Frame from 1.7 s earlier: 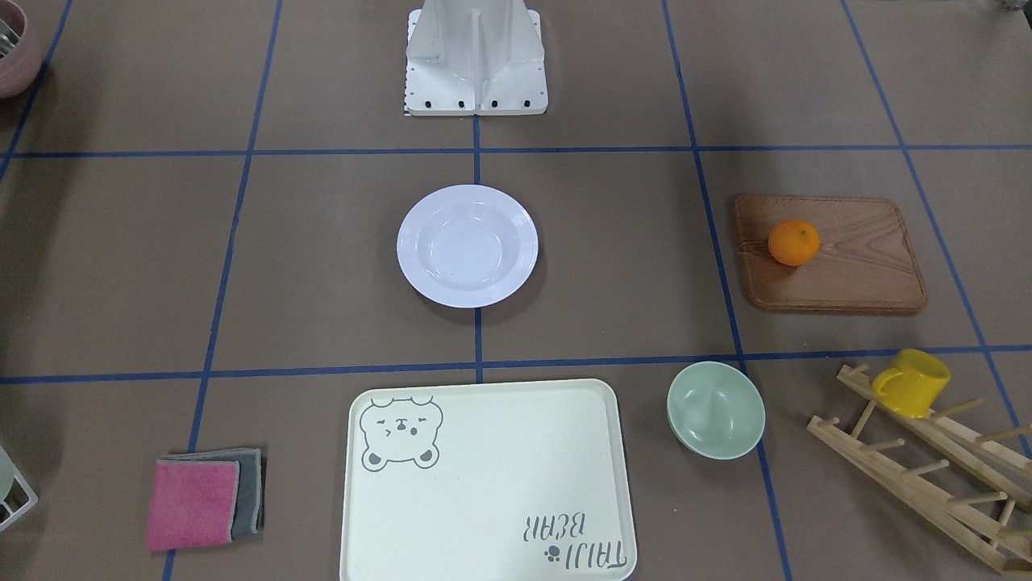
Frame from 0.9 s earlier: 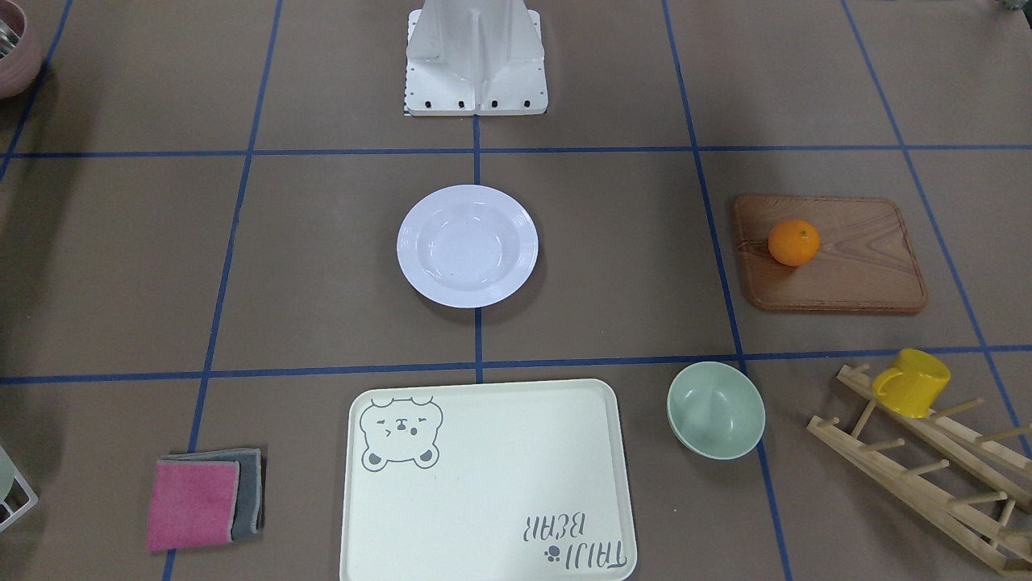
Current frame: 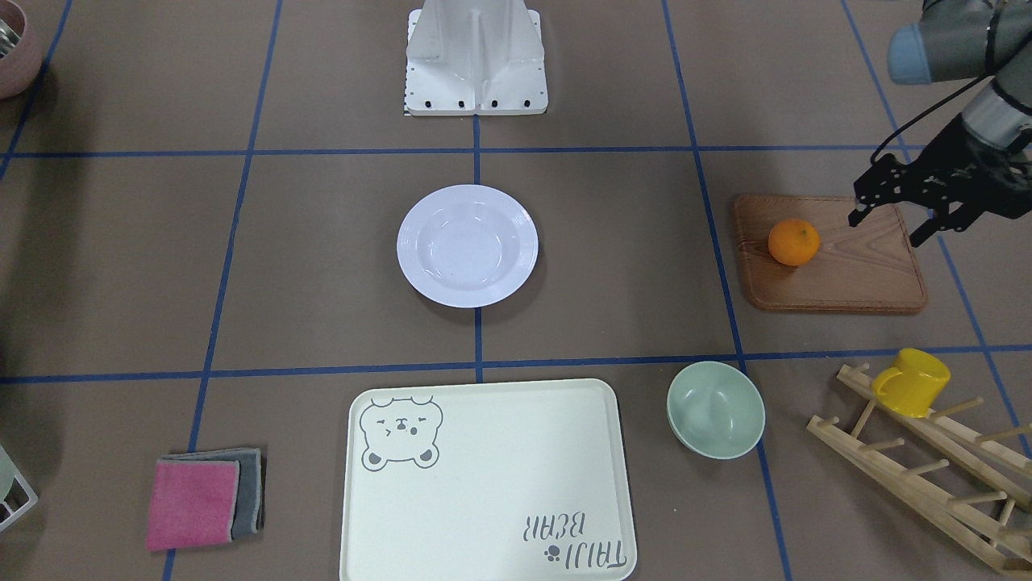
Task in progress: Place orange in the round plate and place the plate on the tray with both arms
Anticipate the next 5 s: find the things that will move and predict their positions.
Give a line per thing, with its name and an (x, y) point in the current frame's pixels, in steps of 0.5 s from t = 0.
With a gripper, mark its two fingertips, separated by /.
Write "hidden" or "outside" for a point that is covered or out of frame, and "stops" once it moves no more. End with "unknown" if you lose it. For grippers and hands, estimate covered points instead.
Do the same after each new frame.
orange: (793, 242) (793, 242) (793, 242) (774, 233) (729, 222) (605, 216) (498, 241) (476, 246) stops
robot's left gripper: (915, 242)/(857, 223) (832, 247)/(778, 232) (824, 252)/(772, 238) (810, 253)/(765, 240) (759, 233)/(714, 219) (614, 216)/(565, 210) (515, 245)/(469, 242) (501, 249)/(449, 246) (534, 259)/(476, 251) (753, 314)/(686, 295) outside/(964, 284)
robot's right gripper: outside outside outside outside outside outside outside (91, 228)/(45, 228) (171, 211)/(133, 209) (270, 204)/(242, 200) (342, 168)/(323, 170)

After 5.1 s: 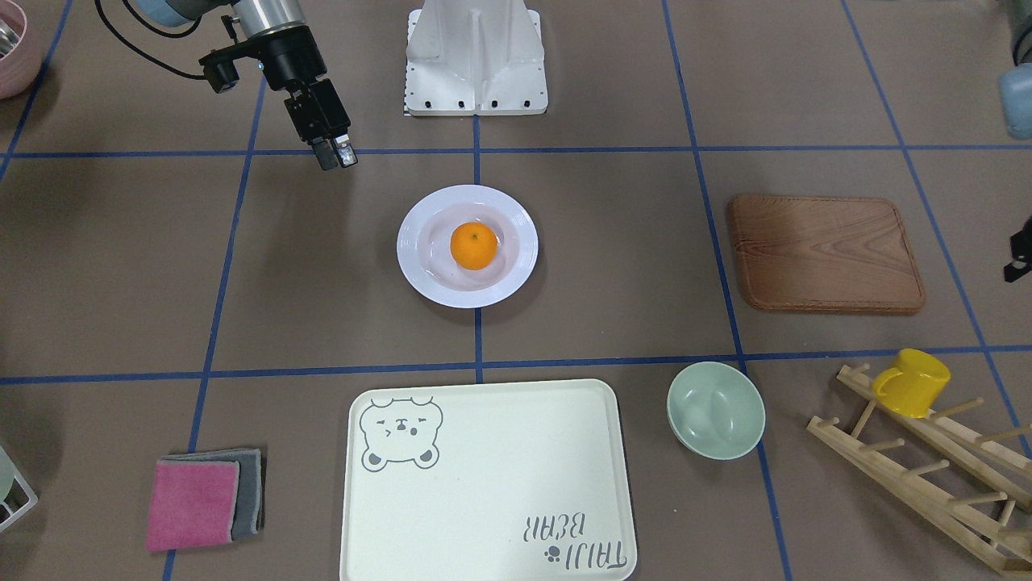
orange: (472, 245) (472, 245) (472, 245) (472, 245) (475, 252) (479, 266) (483, 279) (489, 349) (495, 426) (501, 503) (498, 504)
white round plate: (468, 245) (468, 245) (468, 245) (468, 245) (469, 247) (470, 252) (472, 256) (480, 324) (489, 401) (498, 477) (495, 479)
robot's left gripper: outside/(1006, 278) outside outside outside outside outside outside stops
robot's right gripper: (350, 164)/(331, 166) (392, 179)/(379, 179) (408, 205)/(394, 199) (425, 210)/(409, 203) (444, 215)/(434, 210) (443, 210)/(441, 209) (437, 202)/(437, 202) (427, 246)/(427, 246) (466, 362)/(466, 361) (476, 414)/(476, 413) (480, 413)/(475, 406)

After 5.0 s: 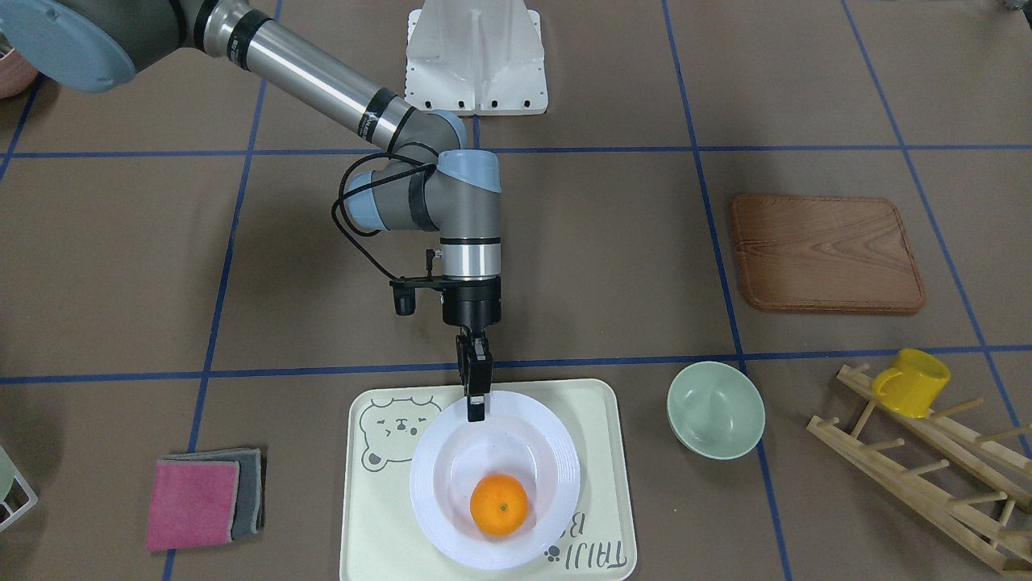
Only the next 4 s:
robot's right gripper: (478, 415)/(475, 411) (463, 350)/(424, 332) (324, 317)/(260, 301) (48, 309)/outside outside outside outside stops

